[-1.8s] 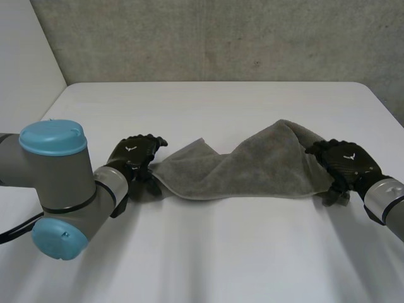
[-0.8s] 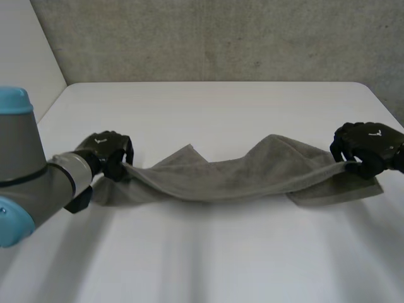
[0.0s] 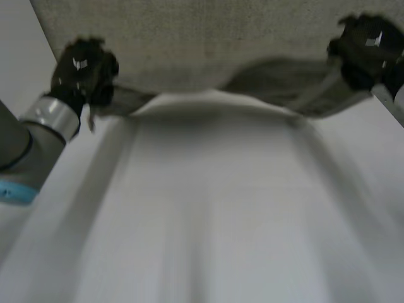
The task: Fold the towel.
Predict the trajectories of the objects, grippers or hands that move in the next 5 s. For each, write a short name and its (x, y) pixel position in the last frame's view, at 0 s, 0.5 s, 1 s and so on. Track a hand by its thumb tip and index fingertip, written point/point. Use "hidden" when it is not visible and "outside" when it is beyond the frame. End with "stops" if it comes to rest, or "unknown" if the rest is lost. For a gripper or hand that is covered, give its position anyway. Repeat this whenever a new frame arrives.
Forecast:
grey towel: (227, 85) (221, 158) (234, 165) (228, 159) (224, 156) (224, 156) (224, 156) (224, 157) (224, 157) (224, 157) (228, 160)
left hand: (106, 101)/(114, 77) (122, 187)/(132, 170) (123, 170)/(137, 151) (134, 150)/(145, 130) (137, 149)/(146, 129) (129, 153)/(141, 123) (120, 156)/(134, 115) (105, 187)/(117, 141) (103, 202)/(112, 165) (109, 195)/(116, 166) (109, 193)/(115, 171)
right hand: (349, 80)/(331, 56) (346, 155)/(334, 144) (349, 151)/(333, 139) (326, 134)/(311, 119) (318, 133)/(304, 115) (323, 137)/(308, 109) (331, 142)/(314, 101) (340, 168)/(324, 128) (336, 185)/(326, 158) (337, 185)/(327, 162) (351, 181)/(342, 163)

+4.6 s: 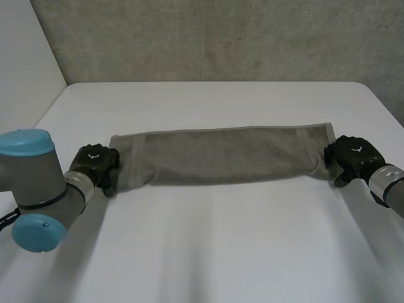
grey towel: (224, 157) (229, 160) (235, 166) (250, 172) (246, 175) (215, 175) (215, 175) (215, 175) (229, 184) (239, 191) (233, 192)
left hand: (110, 194)/(117, 165) (108, 193)/(114, 173) (106, 196)/(112, 179) (98, 196)/(104, 157) (96, 196)/(103, 143) (104, 193)/(112, 140) (163, 188)/(172, 133) (169, 200)/(178, 147) (163, 196)/(171, 142) (163, 193)/(169, 139) (185, 200)/(191, 145)
right hand: (337, 184)/(328, 162) (354, 180)/(345, 164) (369, 185)/(357, 172) (384, 155)/(372, 141) (329, 152)/(311, 134) (170, 188)/(138, 161) (274, 210)/(244, 160) (292, 208)/(273, 187) (293, 187)/(274, 167) (291, 173)/(271, 152) (277, 187)/(259, 155)

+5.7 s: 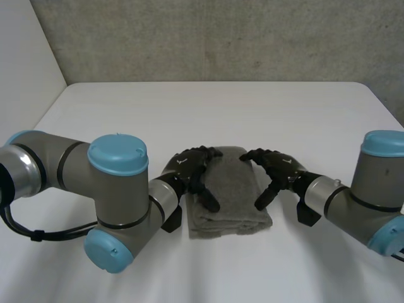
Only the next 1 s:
left hand: (217, 209)/(222, 155) (201, 181)/(204, 120) (185, 152)/(186, 86)
right hand: (258, 206)/(241, 158) (263, 175)/(244, 117) (268, 143)/(248, 76)

